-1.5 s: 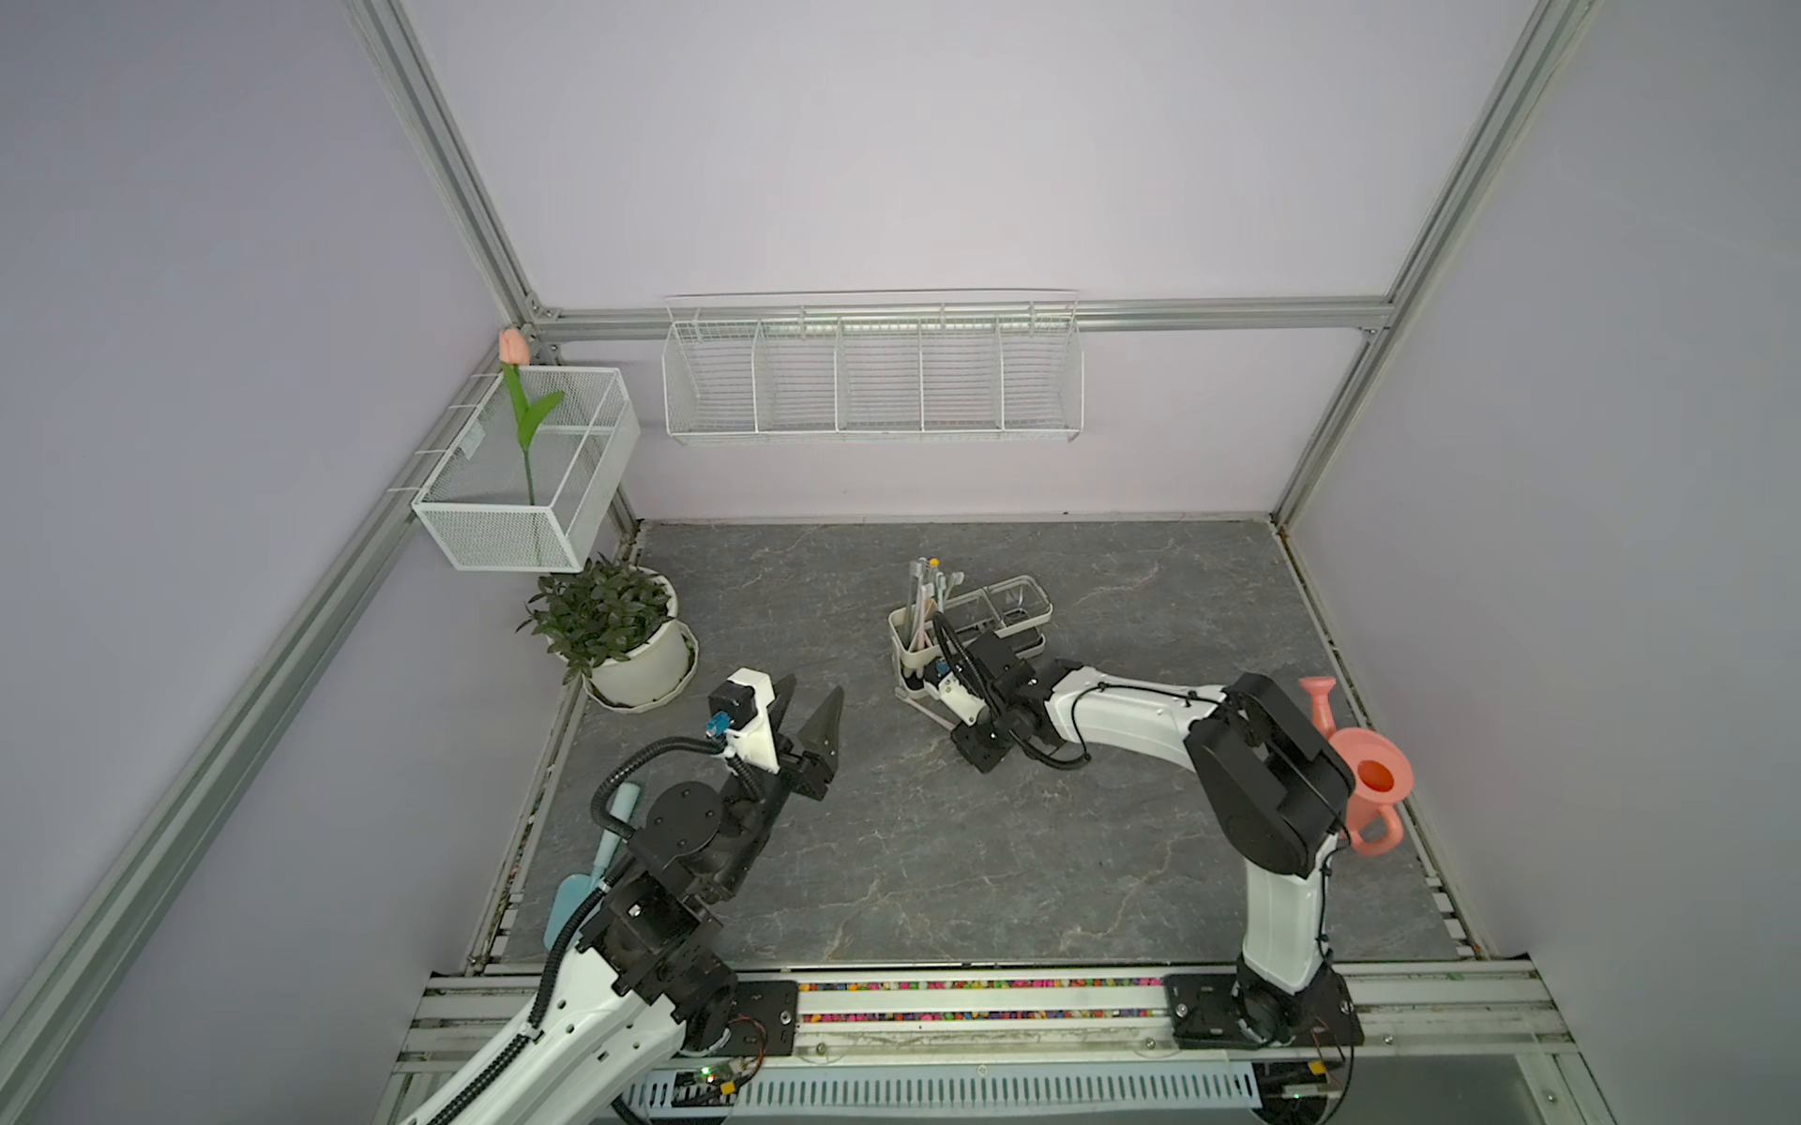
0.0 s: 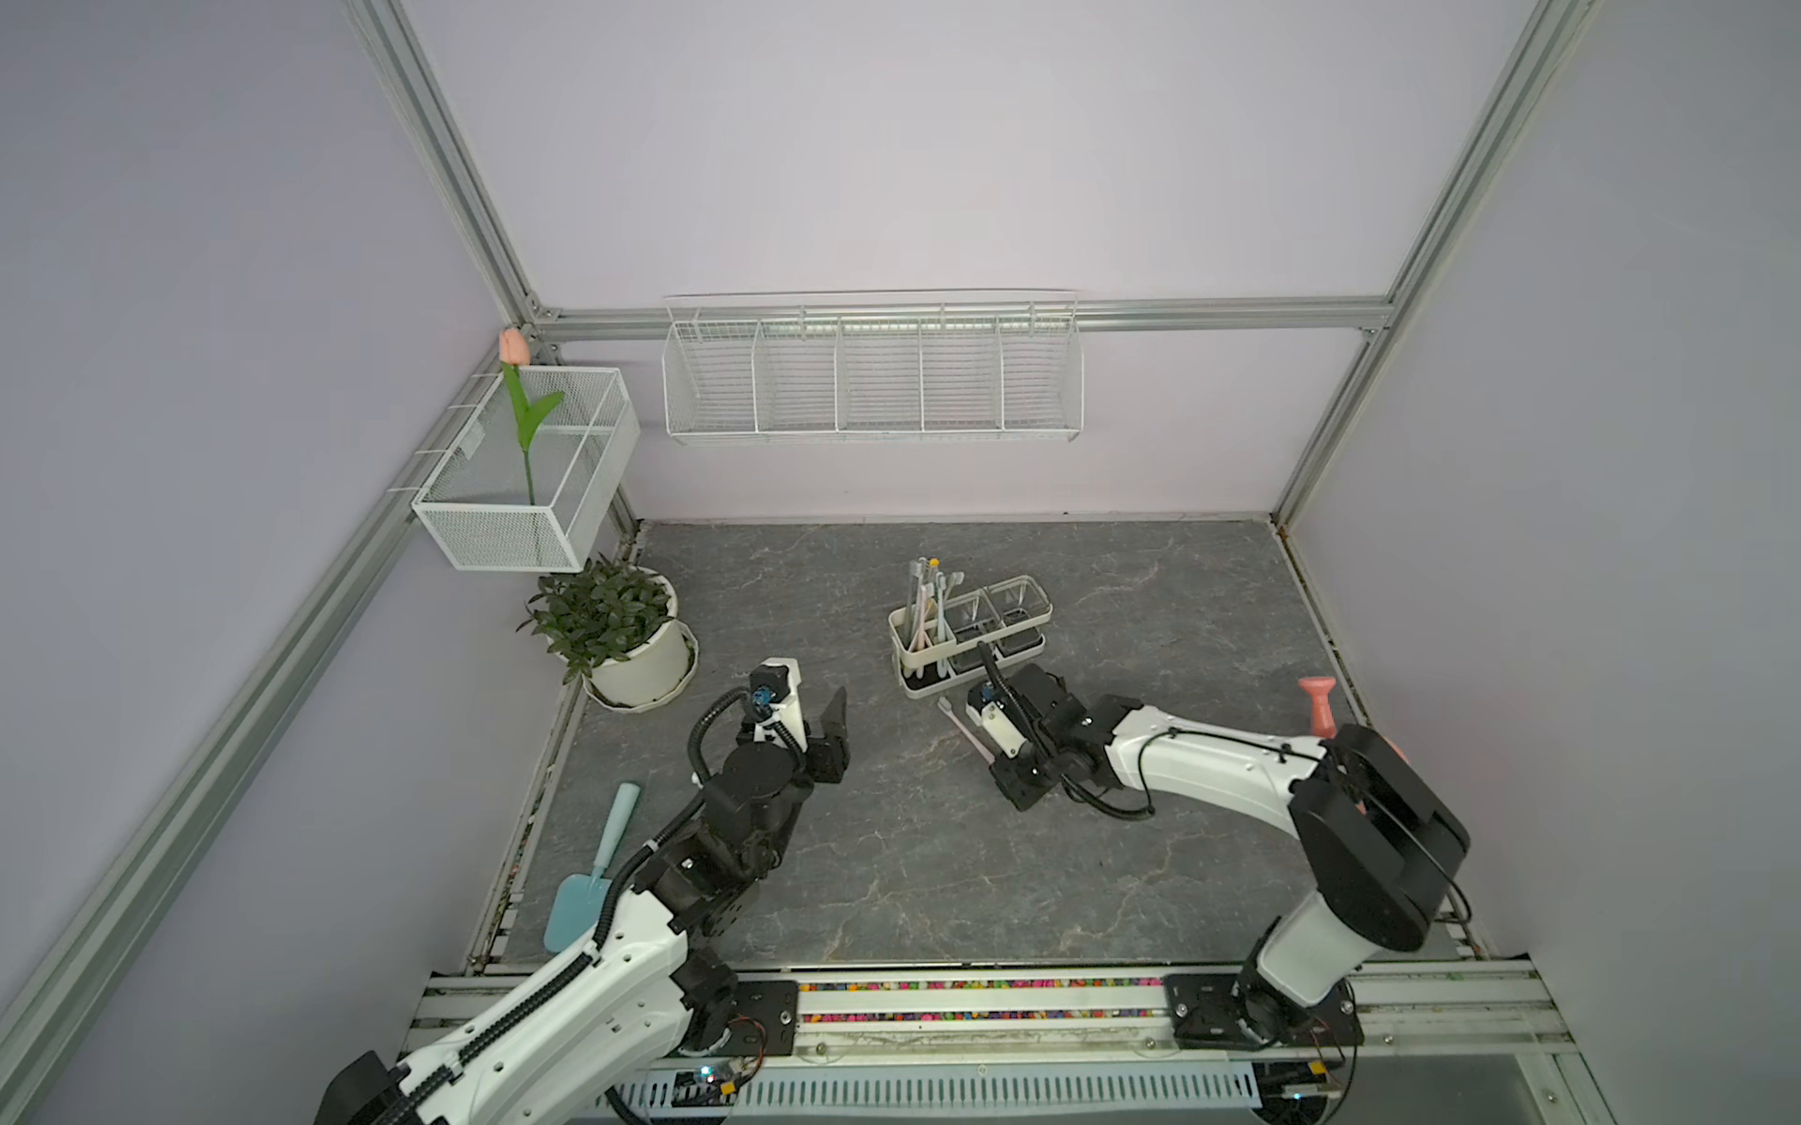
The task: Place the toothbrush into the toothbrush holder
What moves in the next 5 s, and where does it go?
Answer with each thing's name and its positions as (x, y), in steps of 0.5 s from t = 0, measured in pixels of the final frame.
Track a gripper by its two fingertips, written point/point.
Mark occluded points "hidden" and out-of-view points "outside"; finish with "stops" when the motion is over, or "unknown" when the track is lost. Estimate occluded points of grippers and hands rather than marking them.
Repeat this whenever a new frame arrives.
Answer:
pink toothbrush: (977, 740) (987, 724) (997, 708) (1007, 692) (1011, 695) (1002, 715) (983, 741) stops
robot's left gripper: (794, 689)/(843, 692) (877, 689)/(920, 707) (910, 672)/(950, 683) (946, 677)/(981, 684) (962, 677)/(995, 681) (986, 672)/(1014, 675) (997, 668)/(1022, 671) (977, 688)/(1004, 698) (946, 768)/(973, 783) (953, 759)/(978, 774) (975, 761)/(979, 764)
robot's right gripper: (1002, 778)/(1008, 772) (1009, 751)/(1016, 745) (1027, 746)/(1035, 740) (1028, 737)/(1036, 732) (1029, 738)/(1036, 732) (1031, 739)/(1038, 735) (1033, 740)/(1038, 737) (1065, 731)/(1118, 713) (1087, 729)/(1143, 716) stops

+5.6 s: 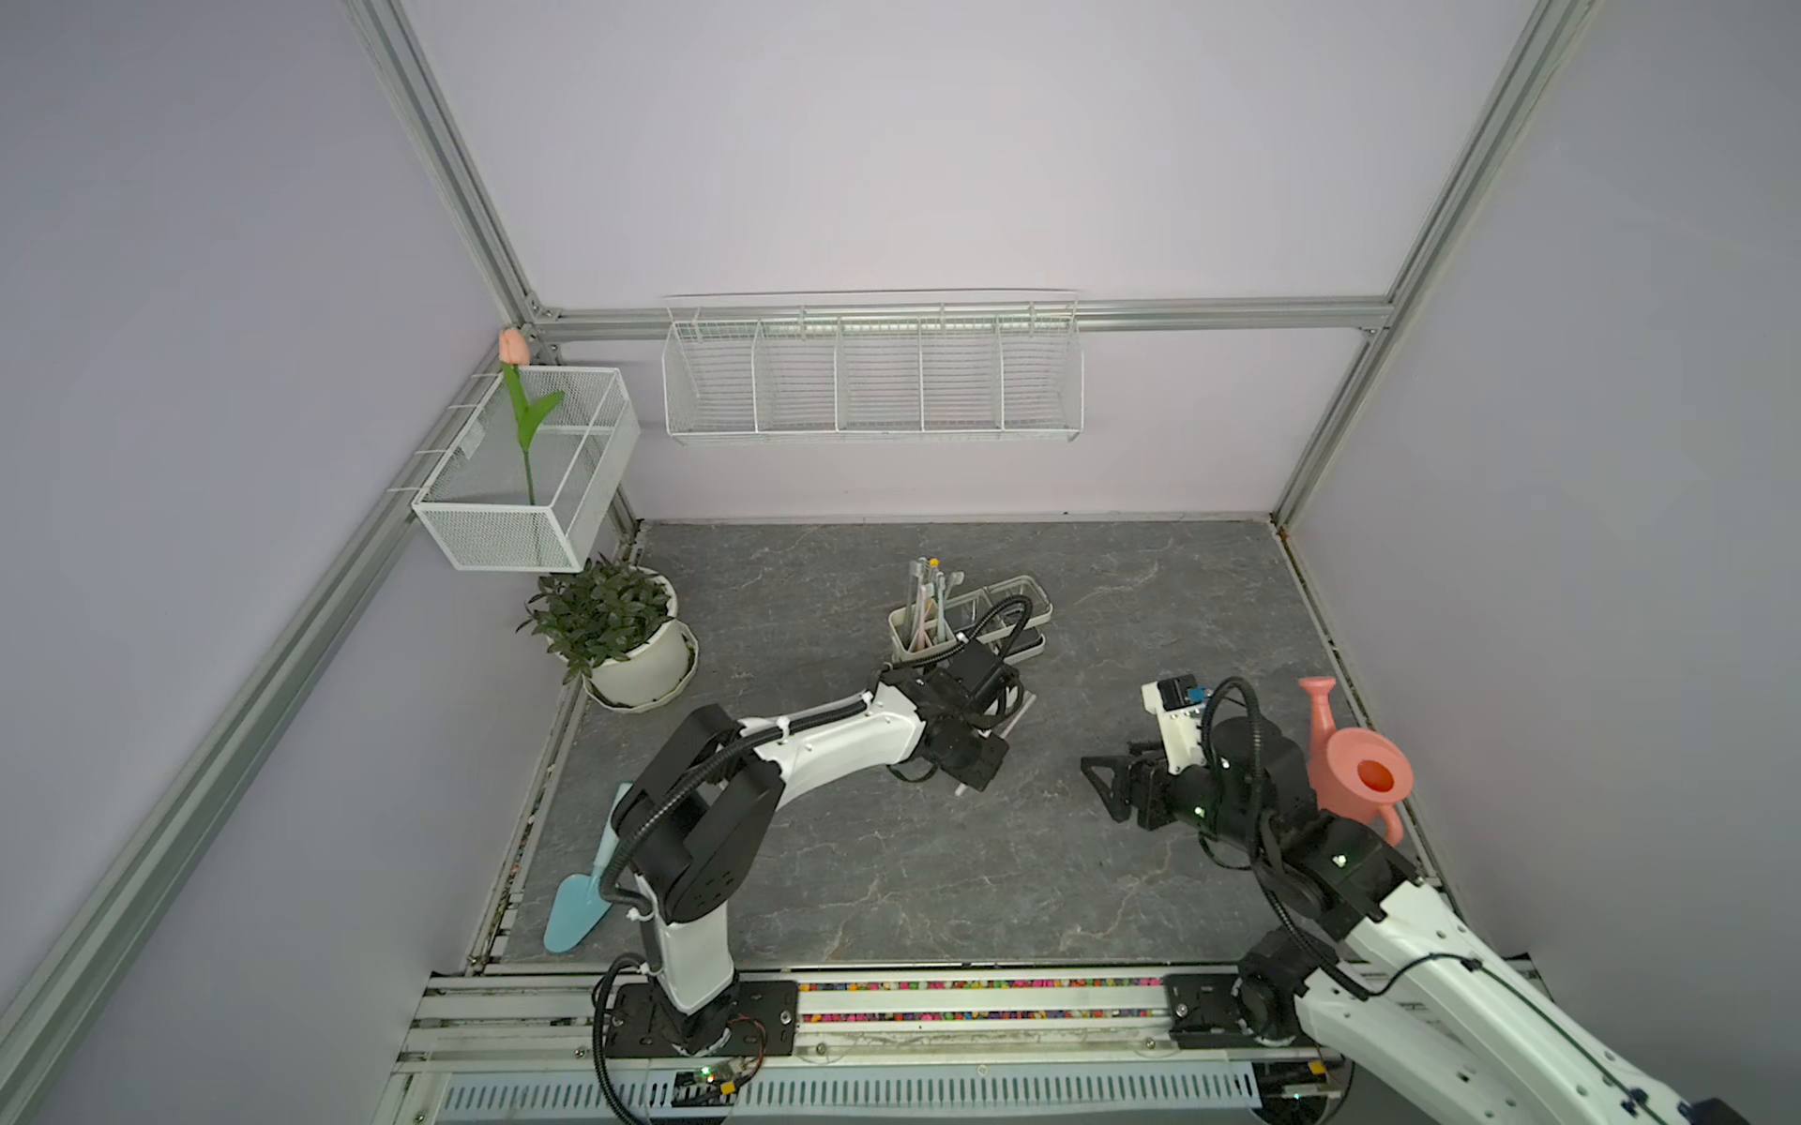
pink toothbrush: (993, 745) (1019, 714) (1041, 704) (1060, 708) (1068, 711) (1073, 709) (1081, 709) (1099, 709) (1081, 658) (974, 588) (943, 591)
robot's left gripper: (981, 765)/(985, 767) (996, 747)/(1000, 750) (1016, 743)/(1020, 745) (1036, 747)/(1040, 750) (1046, 749)/(1050, 753) (1055, 751)/(1059, 754) (1055, 749)/(1060, 753) (1038, 733)/(1059, 749) (907, 689)/(946, 707) (812, 706)/(860, 716) (798, 707)/(847, 713)
robot's right gripper: (1083, 762)/(1130, 748) (1065, 743)/(1100, 735) (1051, 718)/(1083, 713) (1053, 699)/(1082, 695) (1059, 693)/(1082, 691) (1071, 682)/(1075, 682) (1074, 682)/(1078, 681) (1102, 675)/(1106, 675) (1076, 624)/(1081, 624) (969, 557)/(973, 555) (934, 556)/(939, 554)

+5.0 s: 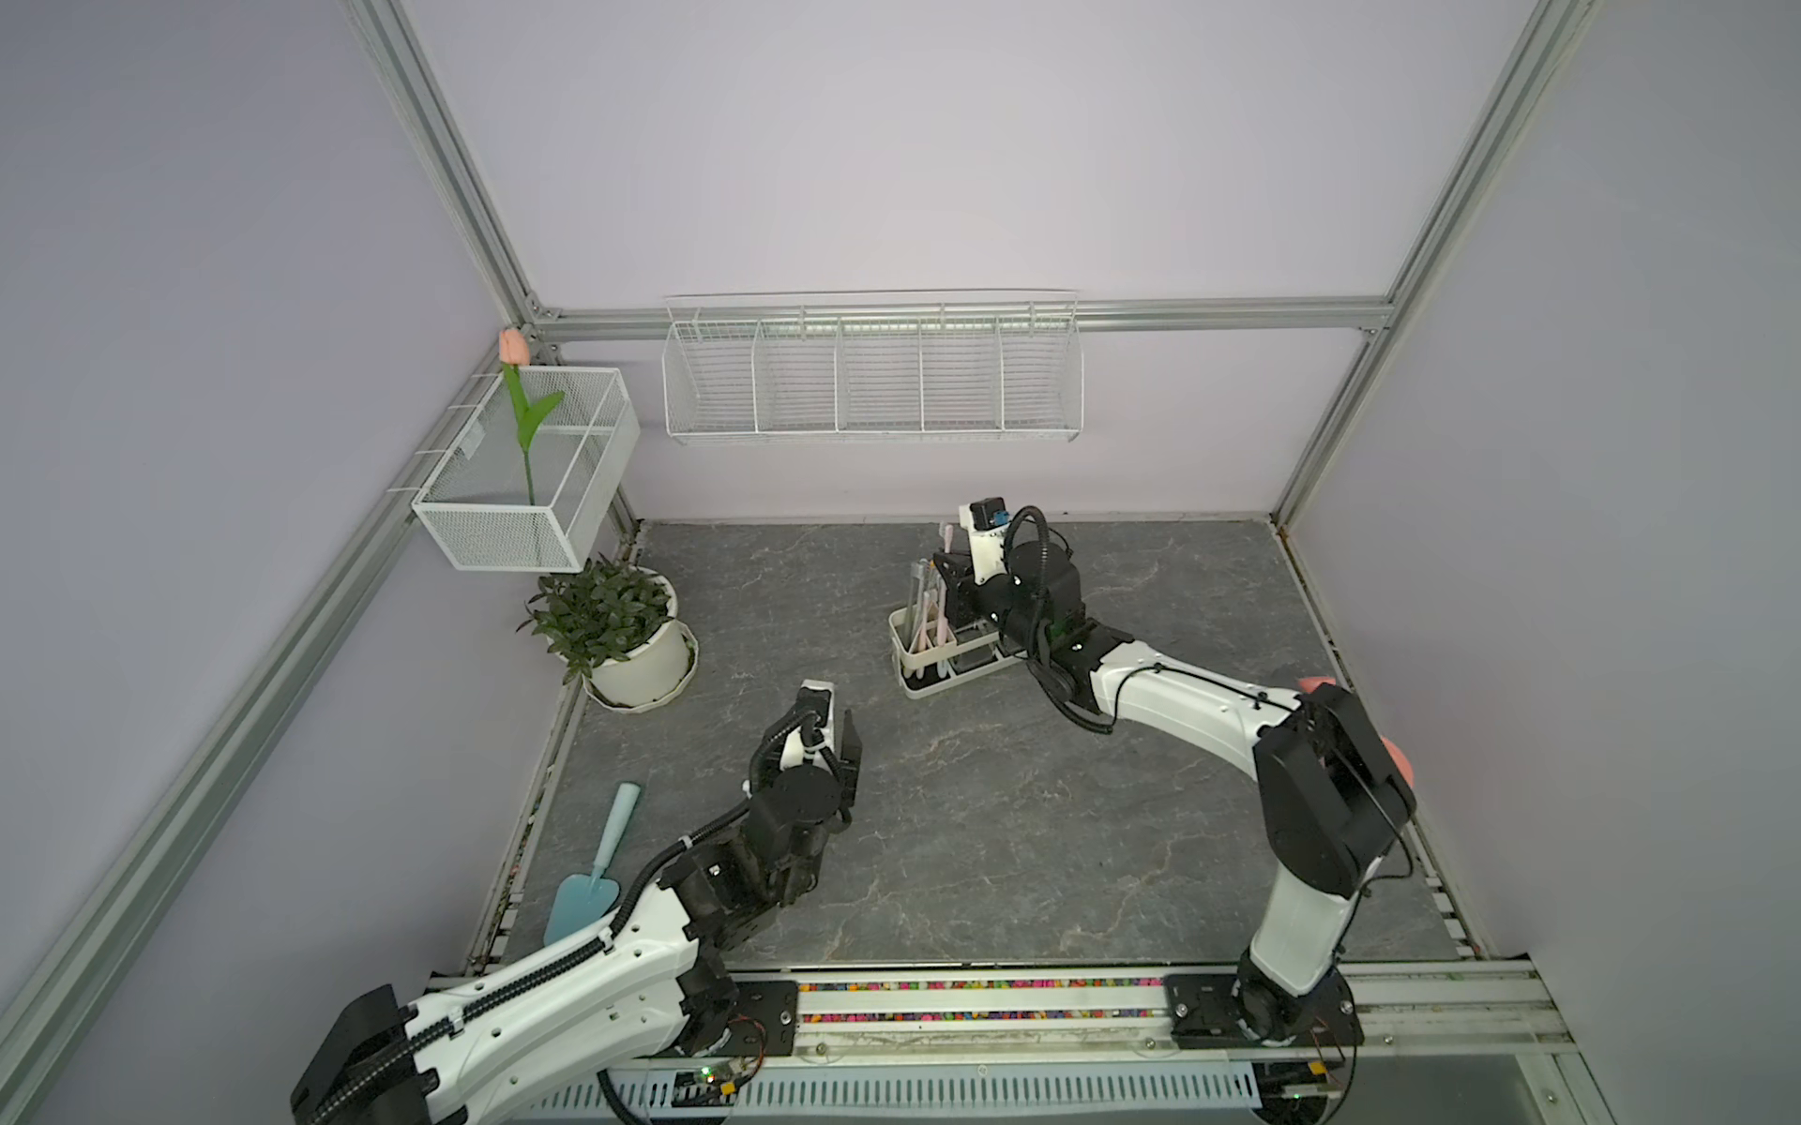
pink toothbrush: (943, 591) (934, 593) (929, 605) (923, 616) stops
robot's left gripper: (798, 707)/(847, 713) (799, 708)/(849, 714) (799, 708)/(849, 714) (799, 708)/(849, 714) (802, 709)/(852, 715) (804, 710)/(855, 717) (811, 711)/(862, 720) (816, 711)/(871, 723) (800, 697)/(870, 710) (739, 659)/(823, 662) (673, 698)/(747, 683)
robot's right gripper: (934, 556)/(939, 554) (929, 558)/(933, 556) (924, 576)/(928, 574) (924, 588)/(928, 586) (918, 603)/(923, 601) (919, 608)/(923, 606) (905, 622)/(941, 603) (906, 620)/(963, 590) (970, 580)/(1038, 555) (1135, 636)/(1212, 631) (1189, 680)/(1262, 687)

